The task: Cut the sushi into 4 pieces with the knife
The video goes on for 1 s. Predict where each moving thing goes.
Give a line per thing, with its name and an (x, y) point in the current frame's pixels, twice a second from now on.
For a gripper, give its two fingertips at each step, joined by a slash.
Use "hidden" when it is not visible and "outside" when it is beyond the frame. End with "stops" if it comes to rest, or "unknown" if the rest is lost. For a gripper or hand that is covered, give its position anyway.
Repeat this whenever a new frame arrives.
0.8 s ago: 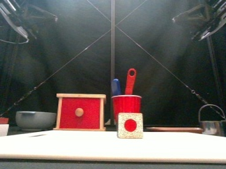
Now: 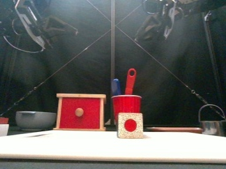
right gripper: (136, 41)/(136, 37) (129, 65)/(127, 54) (128, 79)/(126, 73)

